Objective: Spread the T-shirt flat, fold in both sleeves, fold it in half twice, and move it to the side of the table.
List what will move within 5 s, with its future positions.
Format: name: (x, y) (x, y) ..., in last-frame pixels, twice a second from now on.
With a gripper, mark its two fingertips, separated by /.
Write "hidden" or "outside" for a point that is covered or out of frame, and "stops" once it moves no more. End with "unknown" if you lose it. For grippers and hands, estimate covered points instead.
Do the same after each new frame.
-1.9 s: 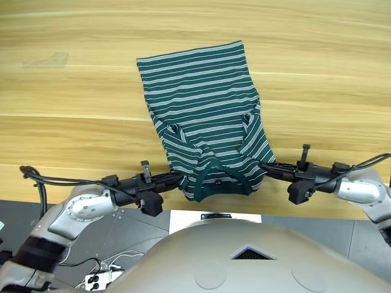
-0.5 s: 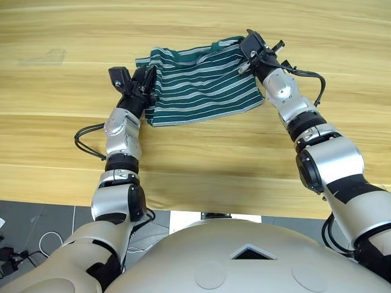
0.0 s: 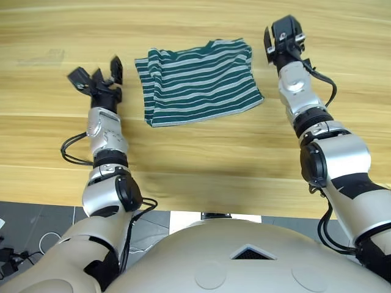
green striped T-shirt: (199, 83) (199, 83) (193, 87) (209, 126) (209, 137) (207, 138) (206, 137) (202, 126) (210, 123) stops
left gripper: (99, 68)/(116, 56) (178, 29)/(204, 51) (162, 64)/(173, 61) (191, 129)/(200, 123) (176, 124)/(187, 118) (136, 94)/(152, 85) (124, 86)/(146, 77) (133, 101)/(156, 95) (167, 120)/(188, 118) (174, 131)/(195, 131) (180, 123)/(201, 125)
right gripper: (267, 26)/(290, 16) (265, 51)/(290, 42) (277, 51)/(303, 43) (263, 57)/(287, 48) (248, 80)/(271, 68) (272, 125)/(291, 111) (272, 134)/(287, 118) (253, 93)/(269, 78) (271, 68)/(291, 60) (274, 89)/(293, 79) (261, 107)/(278, 94)

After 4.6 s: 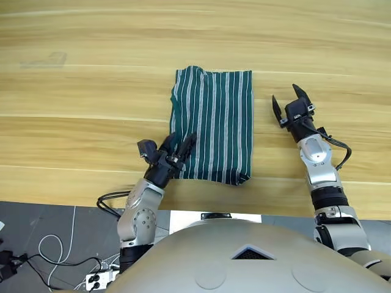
left gripper: (174, 132)/(195, 132) (181, 121)/(203, 123) (188, 109)/(210, 113) (195, 97)/(217, 104) (178, 90)/(201, 104) (161, 82)/(185, 104) (120, 128)/(131, 151) (159, 147)/(155, 168) (176, 155)/(168, 176) (191, 154)/(184, 175) (192, 160)/(189, 174)
right gripper: (273, 95)/(293, 84) (258, 110)/(275, 97) (243, 126)/(256, 110) (229, 141)/(238, 123) (233, 153)/(243, 133) (238, 164)/(247, 143) (263, 149)/(269, 134) (262, 173)/(262, 159) (251, 183)/(253, 170) (244, 184)/(246, 170) (245, 175)/(247, 166)

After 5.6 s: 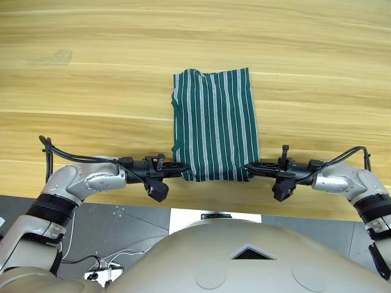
green striped T-shirt: (215, 126) (216, 118) (217, 129) (216, 124) (216, 101) (218, 91) (218, 91) (218, 91) (218, 89) (215, 93) (213, 104)
left gripper: (191, 167)/(189, 170) (190, 157)/(189, 161) (193, 162)/(190, 168) (191, 140)/(189, 145) (182, 102)/(186, 108) (169, 88)/(183, 97) (174, 86)/(194, 98) (196, 90)/(216, 102) (205, 93)/(225, 105) (209, 105)/(229, 117) (210, 124)/(229, 135)
right gripper: (246, 169)/(245, 166) (248, 158)/(247, 155) (252, 160)/(252, 157) (247, 125)/(248, 121) (238, 73)/(243, 66) (247, 42)/(261, 31) (257, 43)/(279, 31) (235, 84)/(253, 63) (227, 79)/(244, 59) (227, 78)/(244, 62) (228, 83)/(245, 69)

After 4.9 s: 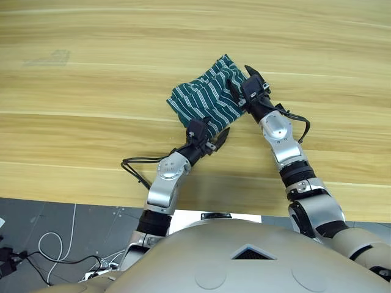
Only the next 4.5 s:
green striped T-shirt: (213, 98) (212, 112) (213, 115) (211, 110) (211, 110) (270, 79) (338, 101) (360, 116) (364, 119) (364, 119)
left gripper: (210, 117)/(230, 127) (209, 133)/(228, 144) (209, 135)/(229, 145) (205, 116)/(227, 130) (217, 104)/(243, 124) (213, 100)/(235, 118) (156, 92)/(180, 100) (145, 101)/(168, 105) (139, 65)/(164, 65) (143, 55)/(170, 56)
right gripper: (228, 79)/(245, 65) (238, 81)/(255, 69) (254, 73)/(272, 63) (250, 67)/(271, 53) (195, 125)/(206, 103) (262, 76)/(275, 68) (338, 87)/(345, 93) (369, 96)/(374, 109) (336, 31)/(358, 39) (277, 54)/(300, 52)

